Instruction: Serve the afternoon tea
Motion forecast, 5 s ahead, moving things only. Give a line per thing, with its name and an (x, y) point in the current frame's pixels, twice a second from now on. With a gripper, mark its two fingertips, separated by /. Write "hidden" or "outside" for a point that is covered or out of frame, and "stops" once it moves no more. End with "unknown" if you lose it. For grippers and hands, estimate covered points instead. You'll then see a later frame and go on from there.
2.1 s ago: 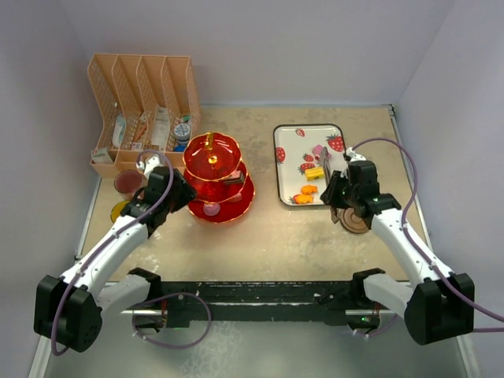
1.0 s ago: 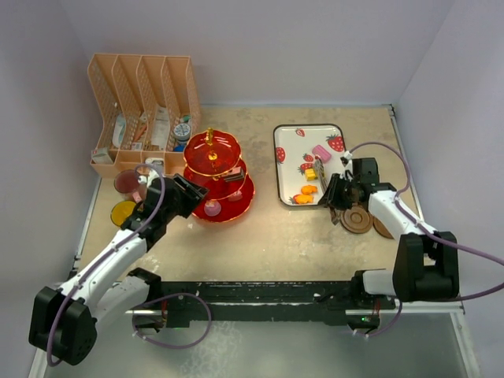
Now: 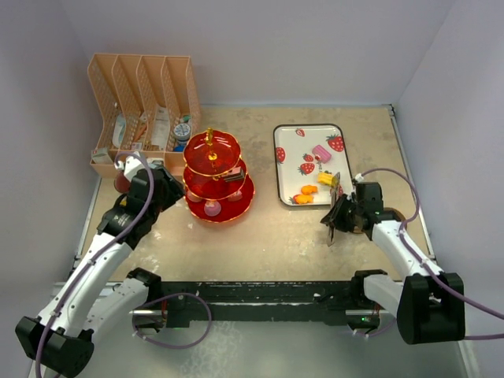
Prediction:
metal tongs: (333, 209) (334, 216) (329, 200) (328, 203) (329, 213) (331, 222) (333, 205) (335, 200) (333, 197) (328, 197) (325, 195)
robot's left gripper: (166, 195)/(181, 185) (161, 194)/(178, 185) (153, 195)/(173, 187) (153, 195)/(173, 187) (153, 197)/(173, 189) stops
robot's right gripper: (323, 221)/(326, 222) (321, 233)/(324, 235) (318, 205)/(321, 206) (315, 215)/(317, 217) (317, 226)/(319, 228) (320, 236)/(323, 238) (319, 214)/(325, 219) (322, 212)/(330, 217) (320, 206)/(328, 214) (316, 205)/(323, 214) (313, 202)/(320, 211)

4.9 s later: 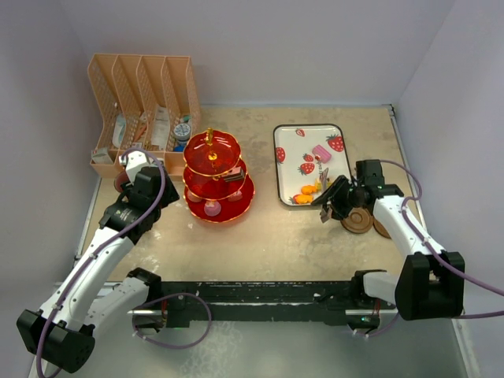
metal tongs: (325, 195) (324, 194) (325, 194) (328, 192) (328, 181) (304, 187) (280, 198) (256, 218) (237, 213) (229, 208) (223, 203)
yellow cake slice: (323, 185) (322, 185) (322, 185) (324, 182) (322, 167) (288, 171) (258, 183) (231, 207) (214, 201) (208, 191) (204, 186)
robot's right gripper: (313, 203)/(320, 212) (312, 200)/(320, 210) (313, 201)/(318, 207) (315, 200)/(319, 204) (318, 191)/(322, 194) (309, 191)/(313, 192) (282, 212)/(285, 213) (255, 238)/(258, 238) (234, 233)/(237, 233) (220, 220)/(223, 222) (215, 213)/(218, 216)

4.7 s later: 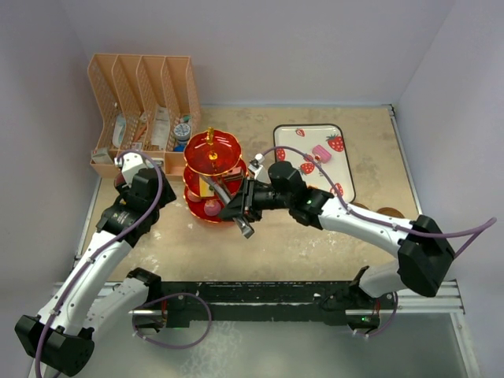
metal tongs: (227, 206) (220, 201) (217, 198) (220, 202) (220, 203) (219, 201) (219, 201) (225, 205) (235, 211) (246, 218) (289, 206)
yellow cake slice: (206, 187) (202, 185) (198, 184) (198, 183) (197, 181) (198, 178) (199, 175) stops
robot's right gripper: (219, 215)/(221, 217) (211, 210)/(214, 212) (206, 207)/(213, 212) (211, 211)/(218, 215) (211, 218)/(216, 220) (211, 208)/(215, 209) (208, 211)/(216, 213) (212, 208)/(220, 210) (218, 220)/(224, 221) (233, 236)/(238, 236) (280, 226)/(285, 226)

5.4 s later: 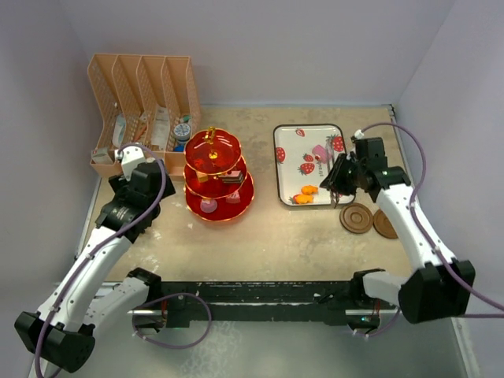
metal tongs: (332, 172) (336, 164) (338, 164) (337, 166) (330, 172) (312, 186) (312, 174) (319, 175) (318, 180) (317, 182) (316, 184)
pink cake slice: (321, 154) (321, 154) (323, 153) (326, 152) (320, 155) (304, 166) (301, 169) stops
robot's right gripper: (321, 185)/(326, 187) (329, 170)/(333, 172) (329, 181)/(333, 183) (326, 185)/(329, 186) (327, 181)/(330, 182) (301, 206)/(305, 207) (301, 190)/(305, 191) (314, 191)/(322, 192) (313, 194)/(322, 195) (312, 196)/(318, 196) (311, 199)/(318, 199)

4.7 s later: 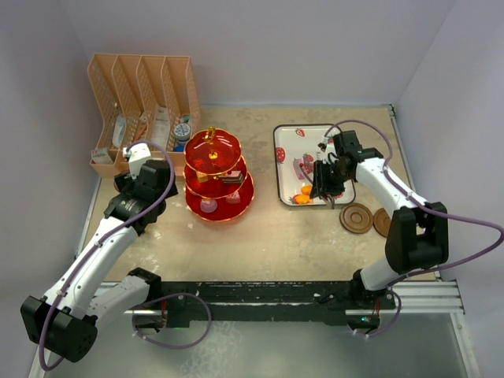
metal tongs: (317, 183) (316, 184) (310, 177) (294, 197) (279, 216) (270, 225) (247, 217) (240, 213) (238, 211) stops
pink cake slice: (300, 169) (301, 169) (292, 147) (268, 168) (246, 188) (234, 199) (216, 187) stops
robot's right gripper: (311, 197)/(318, 197) (312, 200)/(317, 200) (305, 193)/(310, 194) (288, 210)/(291, 210) (279, 235)/(282, 235) (270, 248)/(273, 247) (243, 235)/(247, 235) (234, 229)/(238, 230) (231, 226)/(235, 227) (228, 225)/(234, 227) (226, 222)/(232, 224)

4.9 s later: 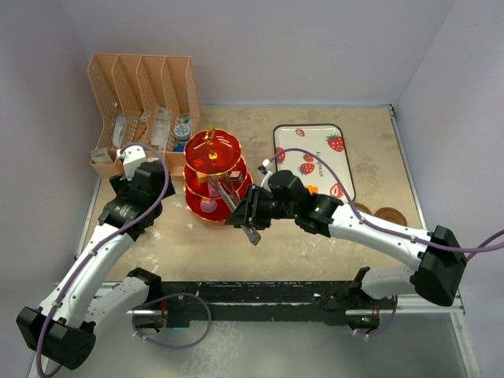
metal tongs: (235, 209) (244, 212) (252, 215) (277, 209) (305, 202) (315, 204) (317, 207) (317, 208) (312, 207) (312, 208) (317, 212)
robot's right gripper: (226, 222)/(233, 225) (224, 223)/(229, 225) (246, 234)/(250, 234) (269, 232)/(275, 232) (298, 214)/(305, 214) (303, 227)/(309, 227) (306, 218)/(312, 220) (306, 223)/(313, 226) (302, 227)/(308, 230) (307, 210)/(314, 212) (310, 221)/(317, 224)

